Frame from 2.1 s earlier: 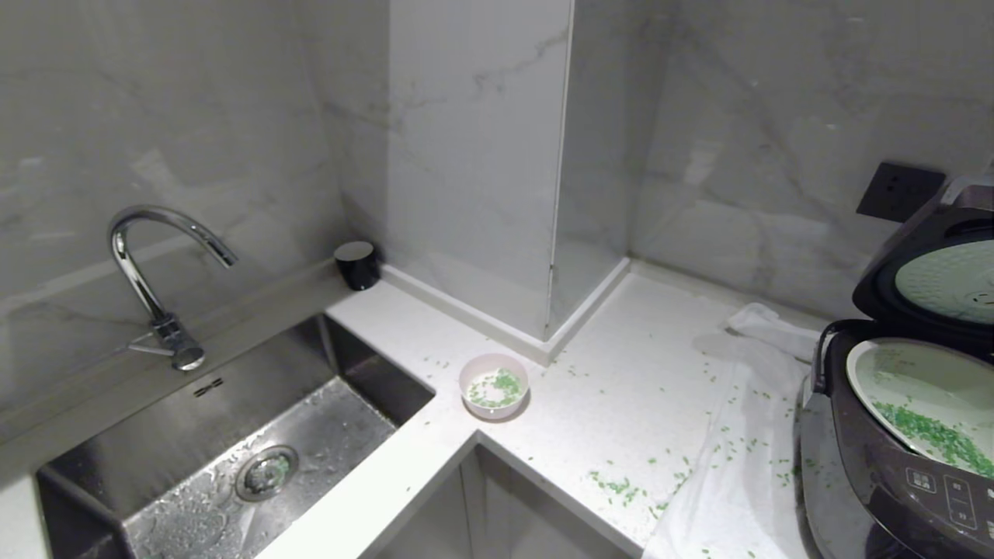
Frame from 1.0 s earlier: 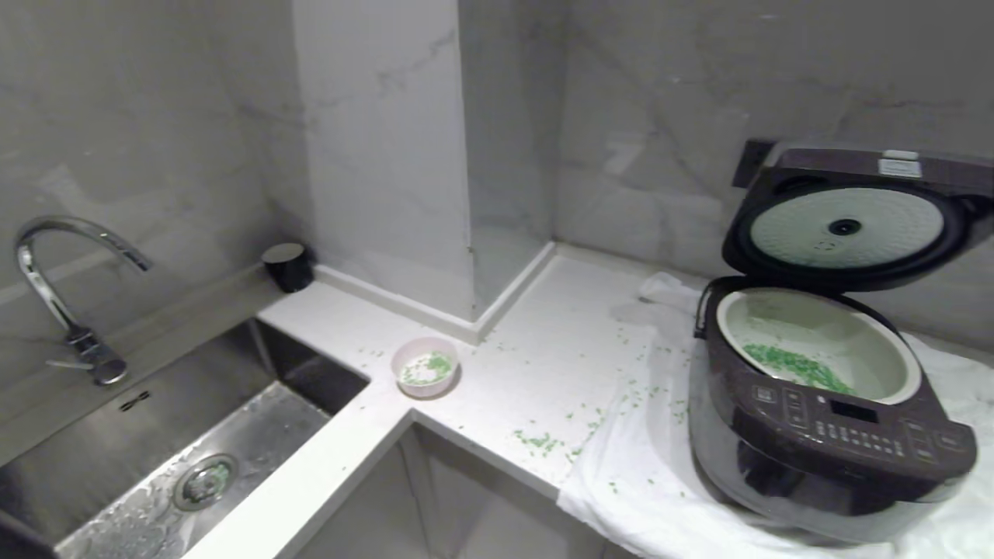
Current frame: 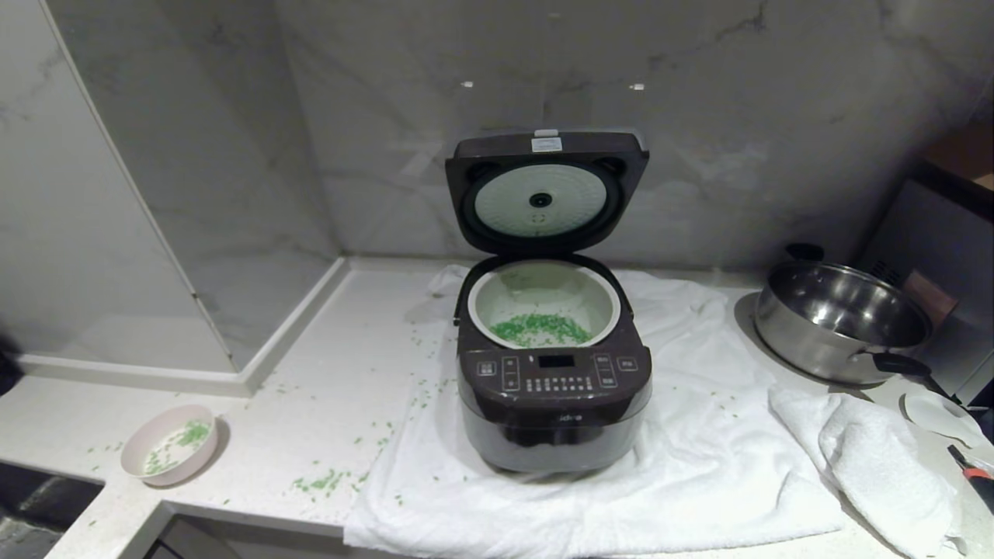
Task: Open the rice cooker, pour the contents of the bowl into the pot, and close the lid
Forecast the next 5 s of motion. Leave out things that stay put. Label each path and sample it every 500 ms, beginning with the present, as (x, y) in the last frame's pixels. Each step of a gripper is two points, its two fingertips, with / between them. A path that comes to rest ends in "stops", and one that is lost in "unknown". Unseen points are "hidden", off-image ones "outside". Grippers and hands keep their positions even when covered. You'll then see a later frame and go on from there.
pink bowl: (169, 446) (136, 499) (108, 535) stops
rice cooker lid: (544, 193) (560, 216) (570, 231) stops
robot's left gripper: outside outside outside outside (6, 506)/(11, 505) (34, 530)/(38, 529) outside/(45, 557) outside/(81, 553) outside/(111, 543) outside/(124, 557) outside

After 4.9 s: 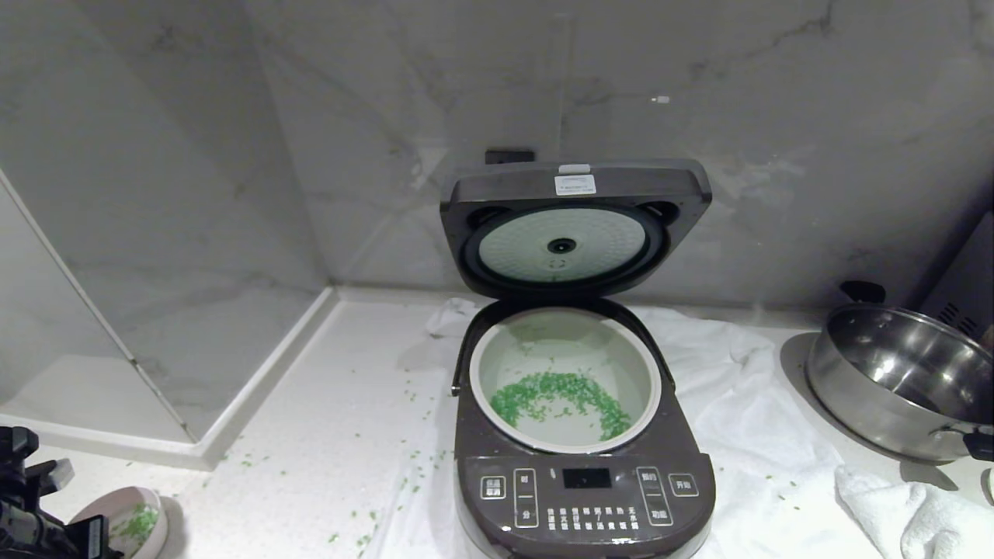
pink bowl: (109, 534) (112, 533) (135, 537) (160, 542) (187, 542) (220, 525) (253, 508) (282, 482) (302, 441) (318, 404) (332, 386)
robot's left gripper: outside outside outside outside outside outside (221, 525)/(225, 524) (251, 488)/(255, 487) (269, 444)/(272, 443) (287, 409)/(291, 408) (300, 388)/(304, 387)

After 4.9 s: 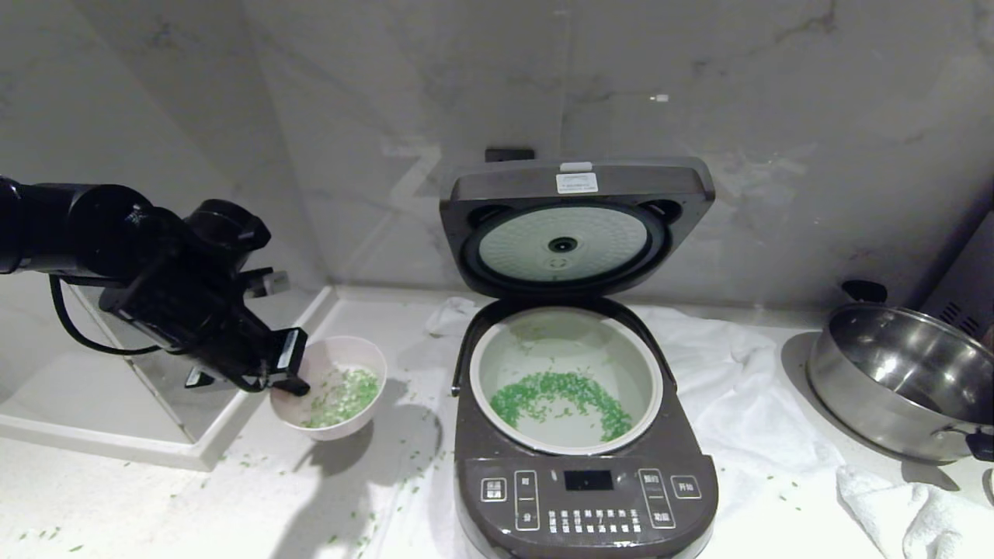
pink bowl: (328, 388) (344, 379) (349, 374) (364, 379) (374, 388) (393, 383) (428, 372) (478, 364) (517, 347) (553, 332) (579, 301)
rice cooker lid: (570, 231) (570, 231) (570, 231) (570, 231) (570, 231) (568, 219) (565, 203) stops
robot's left gripper: (296, 394)/(299, 393) (308, 383)/(312, 383) (306, 375)/(310, 375) (331, 383)/(334, 383) (334, 393)/(338, 392) (348, 388)/(352, 388) (385, 374)/(389, 373) (434, 367)/(438, 366) (481, 341)/(485, 340) (516, 336)/(519, 335) (548, 286)/(551, 286)
robot's right gripper: outside outside (955, 275)/(955, 276) (746, 232)/(746, 233) (675, 226)/(675, 228) (664, 205)/(664, 206) (659, 182)/(659, 183) (660, 182)/(660, 183) (665, 176)/(665, 178) (672, 169)/(672, 171) (674, 168)/(675, 169)

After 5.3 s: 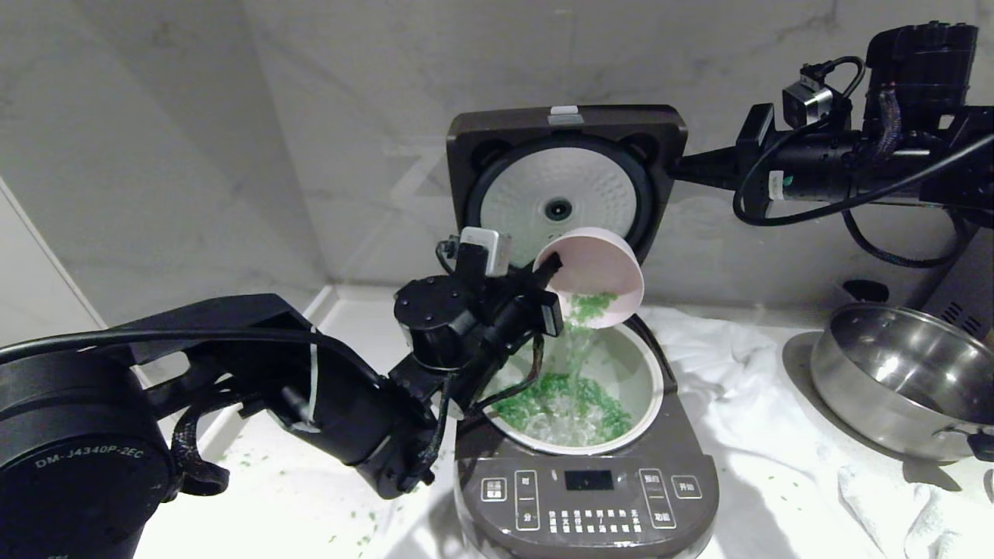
pink bowl: (589, 278) (596, 281) (585, 289) (522, 298) (418, 324) (335, 382) (299, 440) (291, 481) (300, 496) stops
robot's left gripper: (548, 258)/(551, 259) (552, 262)/(556, 262) (550, 258)/(553, 258) (490, 273)/(493, 273) (377, 304)/(380, 304) (301, 392)/(304, 392) (265, 450)/(268, 450) (257, 483)/(260, 482) (248, 485)/(276, 481) (231, 469)/(291, 457) (208, 389)/(285, 378)
robot's right gripper: (675, 166)/(675, 168) (675, 163)/(675, 164) (675, 161)/(676, 163) (679, 163)/(679, 164) (703, 180)/(703, 182) (812, 204)/(811, 205) outside outside outside outside outside

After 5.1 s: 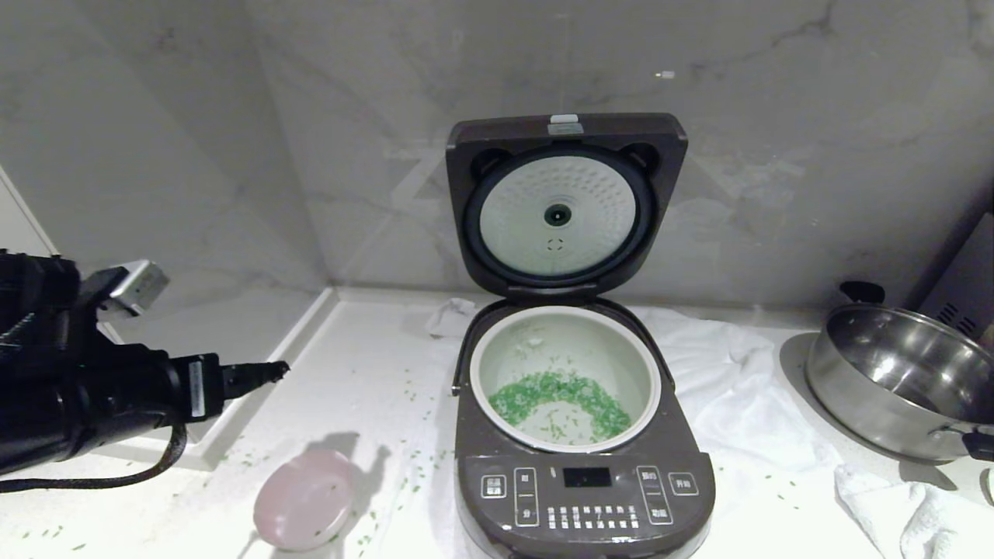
robot's left gripper: (202, 379)/(281, 368) (114, 364)/(208, 358) outside/(104, 343) outside outside outside outside outside outside outside outside

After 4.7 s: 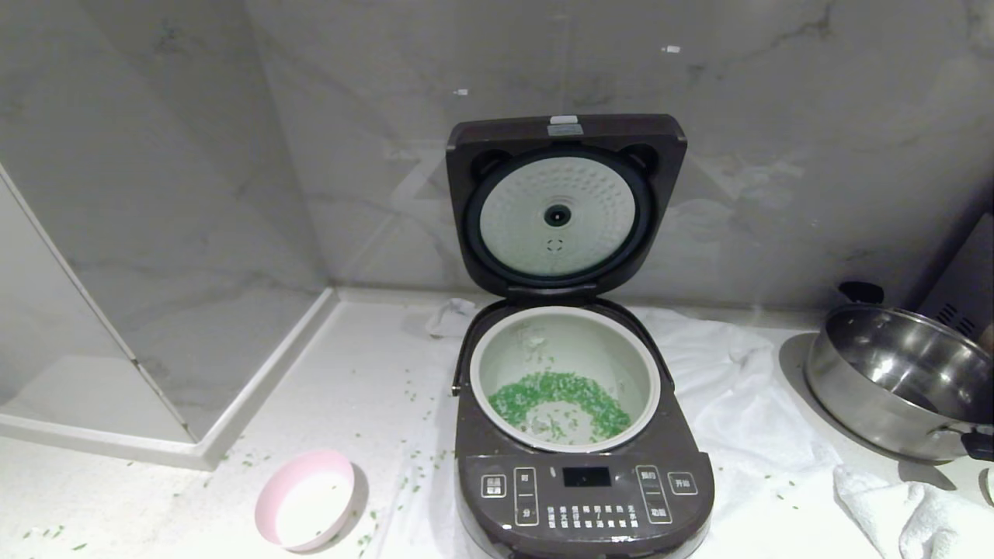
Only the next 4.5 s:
rice cooker lid: (564, 202) (564, 202) (564, 202) (564, 202) (564, 202) (564, 202) (564, 202) (565, 207) (569, 232) (577, 285)
robot's right gripper: outside outside (900, 20)/(900, 21) (843, 43)/(843, 45) (748, 117)/(748, 118) (700, 139)/(700, 141) (674, 153)/(674, 154) (652, 157)/(652, 158) (634, 185)/(634, 186) (633, 248)/(633, 249)

